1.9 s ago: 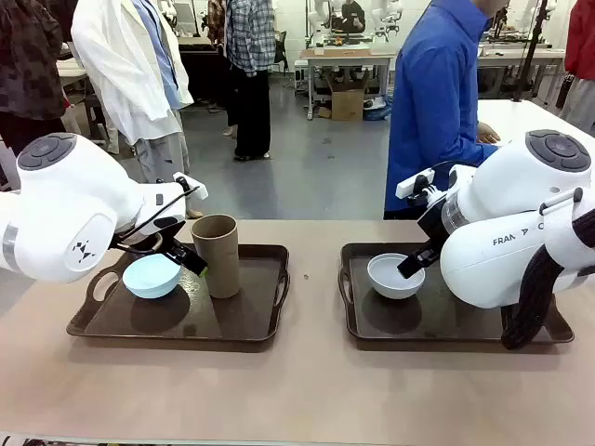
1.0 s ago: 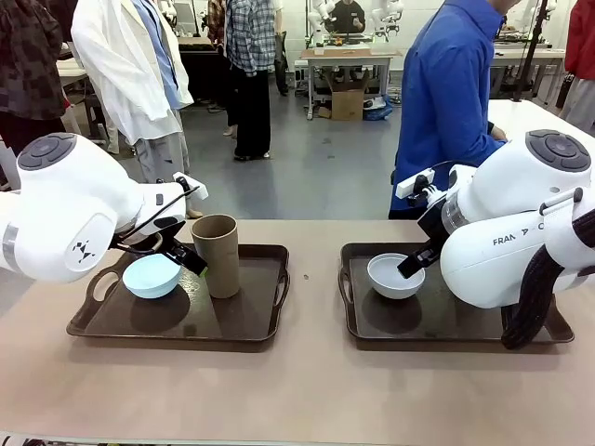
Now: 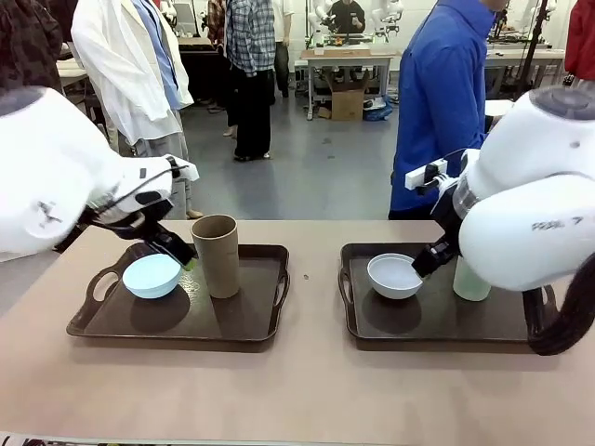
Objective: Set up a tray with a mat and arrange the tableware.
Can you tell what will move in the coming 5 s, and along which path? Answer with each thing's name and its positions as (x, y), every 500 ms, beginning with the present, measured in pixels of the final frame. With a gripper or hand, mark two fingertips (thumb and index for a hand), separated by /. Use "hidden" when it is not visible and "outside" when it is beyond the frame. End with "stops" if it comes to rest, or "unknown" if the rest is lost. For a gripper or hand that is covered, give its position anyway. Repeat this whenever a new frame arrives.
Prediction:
teal cloth mat: hidden (510, 140) (506, 136) (477, 148) (437, 158) (435, 174) (433, 190) (431, 203) (427, 200) (422, 195) (412, 185)
hand on the left: outside outside (505, 131)/(512, 141) (465, 141)/(468, 154) (424, 147)/(423, 161) (417, 160)/(413, 174) (411, 174)/(403, 187) (405, 183)/(395, 196) (404, 175)/(395, 189) (404, 167)/(396, 181) (408, 156)/(404, 163)
hand on the right: outside (496, 125)/(513, 127) (495, 119)/(510, 122) (475, 127)/(480, 133) (442, 139)/(436, 145) (447, 156)/(447, 164) (452, 174)/(458, 182) (455, 188)/(467, 197) (452, 188)/(464, 199) (447, 185)/(458, 196) (437, 169)/(445, 178)
robot's left gripper: (192, 266)/(162, 246) (154, 265)/(118, 253) (133, 210)/(102, 228) (64, 209)/(48, 241) (88, 238)/(70, 268) (67, 225)/(54, 259) (63, 224)/(52, 256) (62, 225)/(50, 258) (62, 225)/(50, 258) (62, 225)/(50, 258) (63, 219)/(51, 251)
robot's right gripper: (457, 254)/(420, 275) (510, 264)/(463, 268) outside/(593, 256) outside outside outside outside outside outside outside outside

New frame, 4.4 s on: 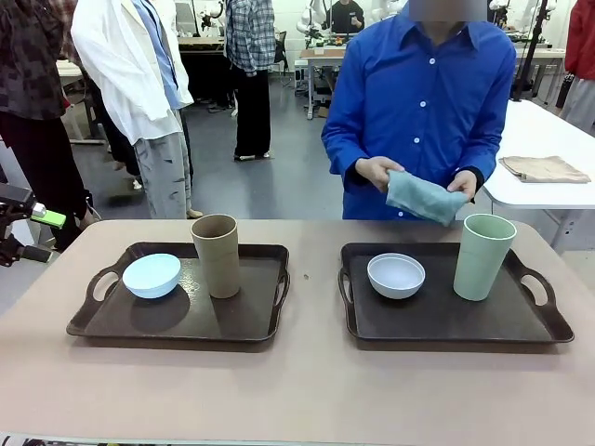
teal cloth mat: (424, 197) (414, 187) (403, 178) (398, 170) (410, 169) (423, 167) (416, 171) (412, 173) (413, 164) (411, 151) (398, 132)
hand on the left: (403, 169)/(394, 184) (407, 158)/(402, 167) (411, 147)/(411, 149) (416, 136)/(418, 136) (420, 127)/(420, 137) (424, 117)/(423, 138) (413, 124)/(418, 138) (395, 131)/(399, 140) (369, 124)/(368, 132) outside (389, 41)/(397, 52)
hand on the right: (449, 189)/(461, 200) (439, 172)/(448, 182) (429, 155)/(434, 164) (421, 141)/(423, 149) (423, 133)/(426, 144) (424, 125)/(428, 138) (425, 129)/(426, 138) (441, 130)/(443, 137) (477, 131)/(480, 139) (488, 147)/(491, 156) (450, 171)/(447, 183)
robot's left gripper: (62, 225)/(50, 258) (62, 224)/(50, 256) (93, 184)/(72, 207) (184, 177)/(147, 186) (237, 195)/(196, 200) (239, 189)/(198, 194) (327, 177)/(279, 176) (355, 184)/(308, 186) (371, 201)/(323, 202) (367, 200)/(320, 201) (381, 209)/(334, 216)
robot's right gripper: outside outside outside outside outside outside (569, 204)/(590, 226) (527, 219)/(549, 240) (508, 224)/(532, 243) (508, 224)/(531, 244) (495, 247)/(517, 264)

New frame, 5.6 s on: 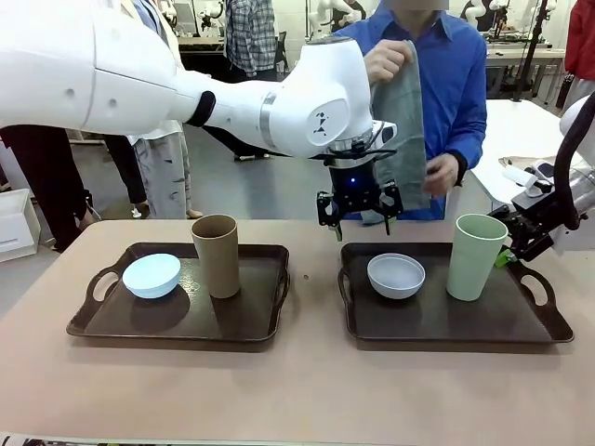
pale gray bowl: (396, 276) (396, 276) (396, 276) (396, 276) (396, 276) (396, 276) (396, 276) (398, 276) (402, 270) (412, 233) (422, 196)
tall green cup: (475, 256) (470, 257) (470, 257) (470, 257) (466, 257) (463, 257) (460, 256) (459, 256) (465, 249) (494, 215) (523, 181)
teal cloth mat: (398, 136) (407, 160) (409, 174) (411, 181) (411, 184) (412, 186) (414, 185) (416, 185) (420, 169) (426, 184) (433, 200)
hand on the left: (406, 46)/(412, 59) (419, 89)/(426, 92) (425, 108)/(416, 118) (419, 117)/(413, 130) (419, 123)/(414, 135) (419, 128)/(416, 139) (409, 131)/(407, 141) outside (340, 122)/(335, 130) (346, 145)/(341, 154) (352, 168)/(346, 178)
hand on the right: (427, 168)/(426, 179) (419, 104)/(414, 112) (433, 113)/(429, 125) (421, 125)/(417, 133) (422, 128)/(421, 137) (423, 131)/(424, 141) (445, 132)/(442, 139) (477, 131)/(475, 138) (517, 126)/(505, 140) (532, 152)/(523, 165) (547, 178)/(541, 189)
robot's left gripper: (388, 233)/(343, 238) (386, 231)/(343, 237) (384, 236)/(342, 242) (386, 257)/(344, 260) (400, 271)/(356, 272) (394, 270)/(359, 271) (386, 275)/(365, 276) (376, 283)/(369, 283) (374, 280)/(372, 280) (382, 241)/(380, 241) (398, 181)/(395, 182)
robot's right gripper: (473, 244)/(494, 264) (468, 254)/(490, 274) (474, 259)/(498, 280) (461, 258)/(484, 280) (450, 259)/(473, 281) (446, 261)/(465, 280) (444, 259)/(462, 279) (447, 269)/(451, 273) (445, 259)/(463, 279) (479, 221)/(497, 243) (518, 169)/(538, 193)

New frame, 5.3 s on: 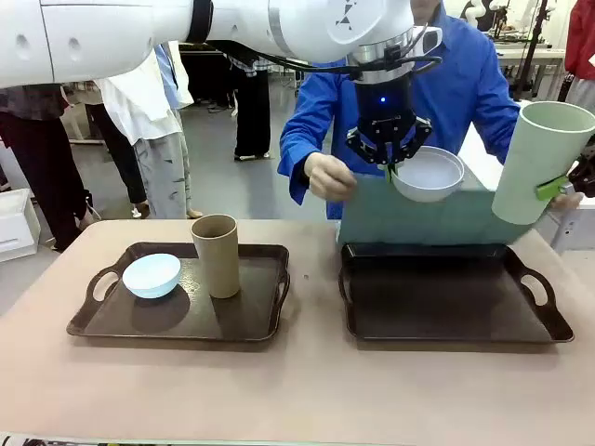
pale gray bowl: (428, 174) (429, 174) (430, 175) (430, 176) (430, 176) (430, 176) (425, 194) (415, 224) (408, 241) (404, 250) (407, 262)
tall green cup: (540, 161) (541, 160) (542, 159) (543, 159) (543, 159) (543, 159) (537, 178) (523, 211) (512, 227) (506, 233) (501, 240)
teal cloth mat: (437, 210) (446, 250) (454, 291) (459, 315) stops
hand on the left: (355, 182)/(350, 192) (353, 212)/(345, 228) (352, 243)/(340, 263) (350, 254)/(337, 270) (346, 240)/(337, 247) (362, 219)/(356, 226) (355, 215)/(349, 222) (338, 220)/(331, 228) (328, 221)/(321, 228) (324, 221)/(317, 228) (354, 217)/(351, 227)
hand on the right: (556, 193)/(552, 204) (549, 221)/(558, 238) (542, 248)/(564, 272) (524, 255)/(546, 275) (500, 240)/(512, 245) (461, 219)/(471, 223) outside outside outside (426, 216)/(432, 222) (415, 196)/(417, 203)
robot's left gripper: (395, 179)/(392, 179) (397, 180)/(394, 181) (397, 180)/(394, 181) (397, 180)/(394, 181) (397, 180)/(394, 181) (397, 180)/(394, 181) (395, 189)/(392, 189) (387, 231)/(385, 231) (377, 250)/(375, 250) (376, 252)/(374, 252) (382, 265)/(380, 266)
robot's right gripper: (518, 168)/(537, 194) (519, 167)/(538, 193) (519, 167)/(538, 192) (519, 167)/(538, 192) (519, 167)/(538, 192) (519, 167)/(538, 192) (517, 174)/(536, 199) (500, 222)/(519, 247) (488, 234)/(507, 260) (487, 234)/(506, 259) (481, 244)/(499, 268)

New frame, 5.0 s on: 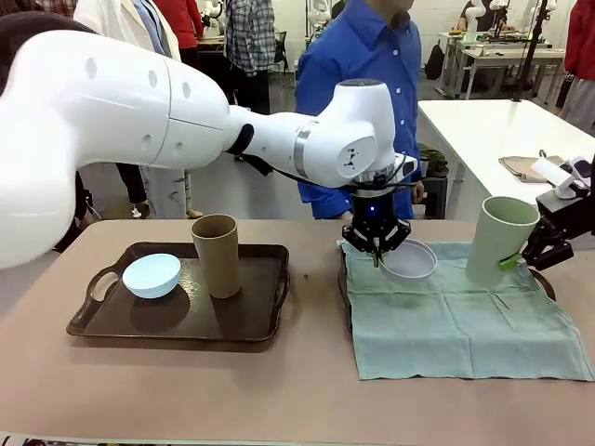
pale gray bowl: (407, 262) (408, 269) (409, 275) stops
tall green cup: (501, 240) (496, 248) (491, 256) stops
beige cloth mat: (544, 169) (544, 169) (544, 169) (544, 169) (542, 168) (532, 154) (510, 122) (472, 133) (446, 148) (397, 155) (336, 159)
hand on the left: (354, 217)/(351, 227) (432, 193)/(429, 202) (509, 168)/(506, 177) (557, 167)/(559, 175) (567, 167)/(573, 176) (553, 151)/(566, 163) (527, 115)/(543, 128) (480, 130)/(484, 145) (437, 143)/(434, 157) (380, 148)/(373, 160) (317, 150)/(307, 158)
hand on the right: (415, 196)/(417, 203) outside outside outside (528, 138)/(529, 149) (521, 133)/(530, 140) (497, 107)/(508, 111) (471, 117)/(471, 123) (456, 132)/(453, 139) (413, 142)/(415, 149) (354, 147)/(362, 157)
robot's left gripper: (382, 265)/(380, 266) (386, 275)/(384, 275) (391, 275)/(376, 275) (397, 275)/(361, 274) (386, 260)/(345, 260) (358, 238)/(313, 232) (317, 211)/(269, 203) (310, 209)/(260, 200) (314, 209)/(264, 201) (314, 209)/(264, 200) (298, 207)/(249, 204)
robot's right gripper: (481, 244)/(499, 268) (471, 256)/(488, 279) (475, 257)/(494, 283) (492, 258)/(502, 280) (541, 259)/(544, 278) (593, 234)/(579, 245) outside/(591, 222) outside/(591, 215) outside/(593, 216) outside/(593, 216) outside

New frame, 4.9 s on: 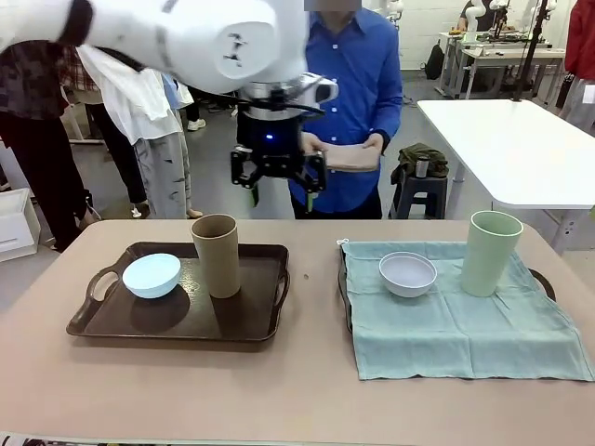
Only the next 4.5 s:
beige cloth mat: (346, 157) (296, 166) (254, 178) (223, 187) (201, 192) (205, 194) (204, 194) (205, 193) (208, 182) (216, 182)
hand on the left: (326, 149)/(317, 158) (278, 153)/(269, 159) (238, 160)/(231, 163) (207, 169)/(198, 172) (177, 178)/(166, 183) (177, 182)/(166, 189) (174, 184)/(163, 190) (174, 183)/(163, 189) (177, 177)/(167, 185) (195, 156)/(190, 169)
hand on the right: (364, 145)/(372, 154) (313, 157)/(321, 168) (272, 172)/(279, 185) (242, 181)/(250, 194) (225, 182)/(235, 194) (232, 184)/(241, 195) (230, 183)/(240, 194) (232, 180)/(243, 192) (234, 162)/(243, 175) (216, 143)/(223, 154)
robot's left gripper: (309, 209)/(259, 203) (222, 194)/(175, 204) (141, 166)/(101, 195) (92, 143)/(59, 179) (99, 154)/(66, 189) (36, 178)/(12, 221) outside outside stops

